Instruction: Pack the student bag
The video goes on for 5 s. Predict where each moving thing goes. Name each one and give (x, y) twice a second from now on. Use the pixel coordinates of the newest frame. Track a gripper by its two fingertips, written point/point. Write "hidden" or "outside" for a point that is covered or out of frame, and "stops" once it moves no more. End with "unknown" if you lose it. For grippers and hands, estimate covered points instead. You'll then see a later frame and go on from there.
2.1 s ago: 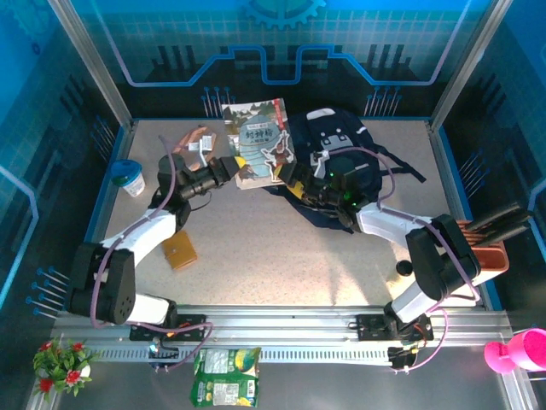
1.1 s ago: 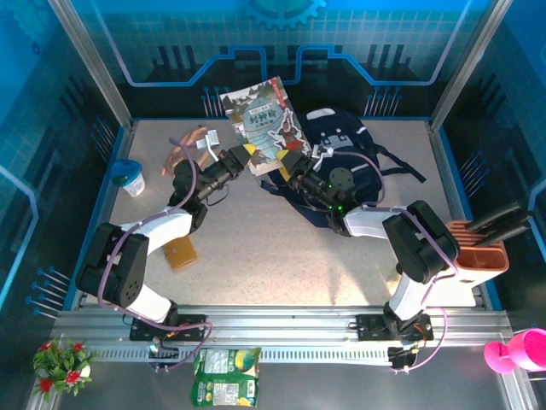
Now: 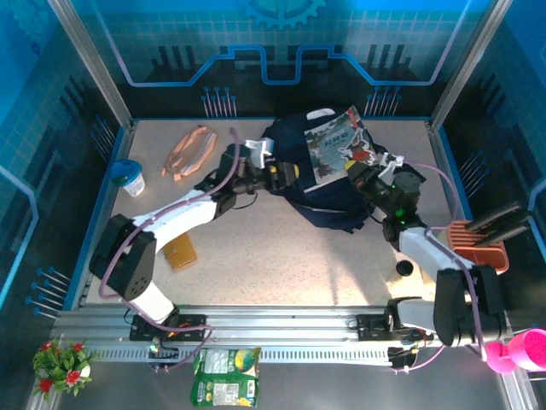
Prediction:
illustrated book: (341, 145) (371, 155) (384, 160) (389, 165) (399, 165) (401, 178) (370, 171) (342, 170) (323, 158) (317, 153) (321, 153)
left gripper: (299, 168)/(297, 177) (335, 197)/(330, 207) (344, 199)/(337, 209) (338, 197)/(334, 204) (336, 191)/(333, 196) (330, 162)/(327, 166) (329, 158)/(326, 162) (327, 154)/(324, 159) (326, 152)/(324, 156) (325, 150)/(322, 156) (321, 148)/(318, 161)
right gripper: (346, 162)/(347, 167) (374, 170)/(375, 175) (388, 173)/(388, 178) (391, 177)/(392, 181) (400, 178)/(400, 183) (401, 188)/(401, 193) (376, 182)/(376, 186) (355, 181)/(356, 185) (343, 171)/(344, 176) (342, 169)/(344, 177) (358, 173)/(360, 183)

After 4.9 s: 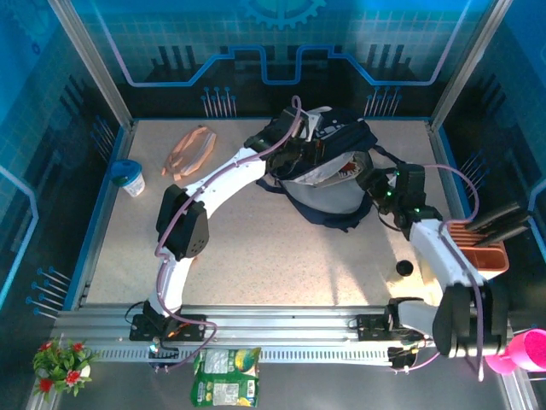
navy blue backpack: (321, 166) (321, 166) (321, 166) (321, 166) (317, 166) (308, 166) (299, 165) (290, 165) stops
left gripper: (324, 146)/(321, 160) (307, 154)/(305, 166) (280, 153)/(268, 168) (270, 154)/(259, 166) (268, 159)/(265, 163) (259, 165)/(257, 169) (253, 175)/(251, 179) (248, 185)/(245, 188) (246, 188)/(243, 191) (247, 187)/(244, 191) (249, 184)/(246, 188)
right gripper: (356, 174)/(358, 184) (366, 167)/(369, 180) (343, 178)/(344, 191) (330, 184)/(329, 198) (320, 187)/(321, 200) (308, 188)/(311, 200) (288, 199)/(290, 211) (267, 211)/(270, 223) (258, 202)/(262, 215) (248, 193)/(256, 204) (250, 194)/(253, 198)

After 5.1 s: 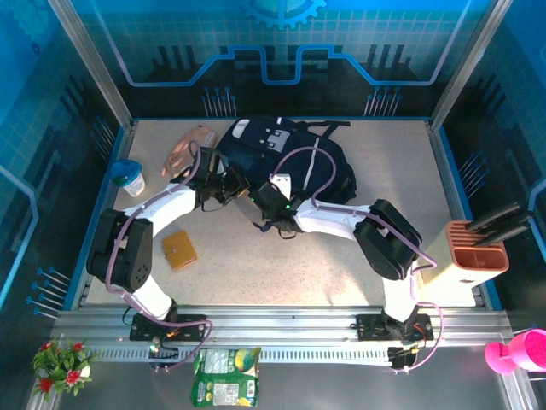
left gripper: (249, 184)/(247, 188) (251, 184)/(249, 187) (253, 185)/(247, 193) (255, 187)/(243, 203) (258, 188)/(247, 203) (262, 187)/(260, 191) (260, 184)/(255, 191) (249, 182)/(236, 199) (245, 195)/(233, 215) (248, 197)/(240, 210) (250, 198)/(246, 206)
right gripper: (250, 194)/(253, 197) (287, 197)/(290, 201) (289, 198)/(292, 202) (276, 199)/(279, 202) (270, 199)/(272, 202) (278, 201)/(281, 204) (301, 204)/(304, 207) (289, 201)/(291, 205) (265, 208)/(267, 211) (274, 209)/(276, 212) (282, 210)/(285, 213)

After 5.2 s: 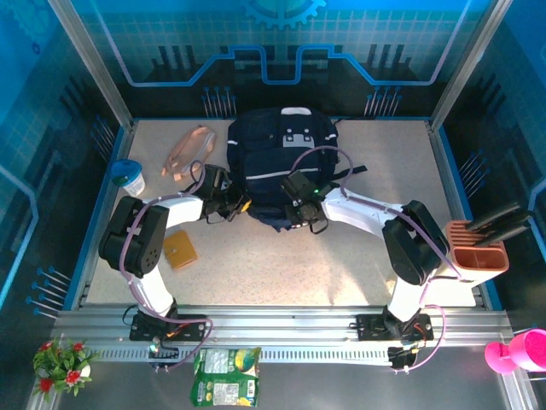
navy blue backpack: (282, 166) (283, 166) (279, 165) (270, 167) (265, 170) stops
left gripper: (251, 199)/(249, 203) (251, 198)/(250, 202) (241, 188)/(239, 192) (230, 187)/(222, 200) (231, 201)/(222, 217) (233, 204)/(231, 209) (234, 202)/(232, 206) (237, 201)/(235, 205) (242, 206)/(239, 210) (246, 211)/(244, 214) (249, 213)/(246, 217)
right gripper: (287, 210)/(289, 214) (301, 206)/(304, 209) (291, 205)/(294, 209) (258, 211)/(260, 214) (246, 217)/(249, 221) (265, 215)/(267, 218) (294, 198)/(297, 201) (307, 182)/(310, 186) (303, 173)/(306, 182) (299, 165)/(303, 177) (300, 164)/(304, 176)

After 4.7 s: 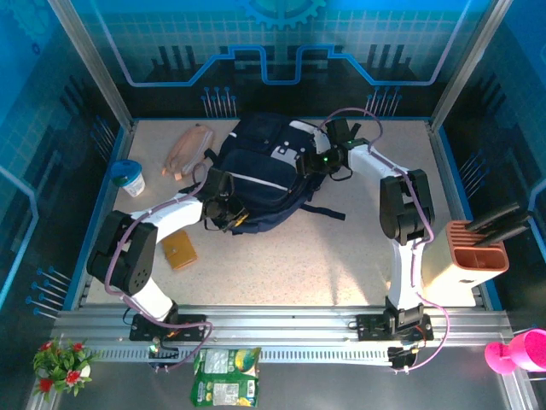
right gripper: (298, 161)/(301, 175) (302, 165)/(305, 177) (305, 169)/(310, 179) (307, 175)/(313, 185) (308, 180)/(316, 191) (309, 184)/(317, 194) (309, 183)/(317, 193) (308, 183)/(316, 192) (306, 187)/(315, 195) (301, 172)/(307, 182) (301, 172)/(306, 182)

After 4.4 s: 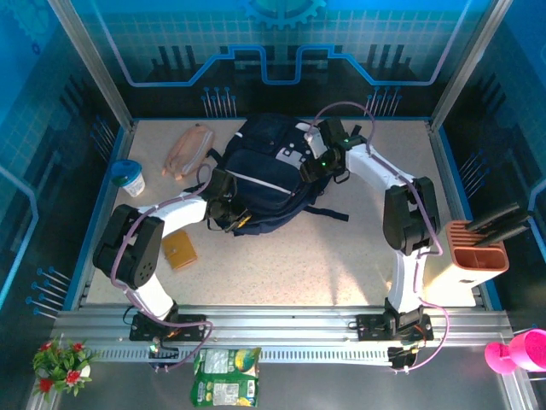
right gripper: (301, 173)/(307, 182) (301, 172)/(306, 182) (301, 171)/(305, 181) (301, 170)/(305, 181) (302, 175)/(305, 183) (303, 180)/(306, 186) (304, 184)/(306, 189) (298, 195)/(301, 200) (289, 204)/(291, 208) stops

